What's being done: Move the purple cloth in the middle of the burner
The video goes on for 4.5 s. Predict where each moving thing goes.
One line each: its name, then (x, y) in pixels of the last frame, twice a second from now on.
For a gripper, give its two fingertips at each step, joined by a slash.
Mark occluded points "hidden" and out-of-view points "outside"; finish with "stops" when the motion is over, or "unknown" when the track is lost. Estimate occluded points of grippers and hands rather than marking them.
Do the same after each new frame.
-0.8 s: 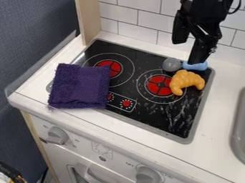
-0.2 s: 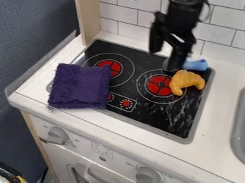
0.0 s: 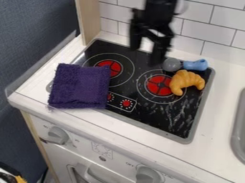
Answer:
purple cloth: (80, 86) (80, 86) (80, 86) (84, 79) (89, 71) (96, 63) (111, 67) (128, 74) (141, 84) (141, 84)
grey spoon with blue handle: (185, 65) (185, 65) (185, 65) (185, 65) (185, 65) (185, 65) (185, 65) (186, 65) (190, 64) (190, 64)
black robot gripper: (134, 49)/(154, 64) (94, 57)/(118, 68) (64, 69)/(88, 79) (69, 66)/(92, 76) (74, 63)/(96, 73) (82, 57)/(104, 66) (100, 59)/(120, 70) (119, 64)/(137, 79) (129, 72)/(148, 89) (130, 62)/(151, 79)

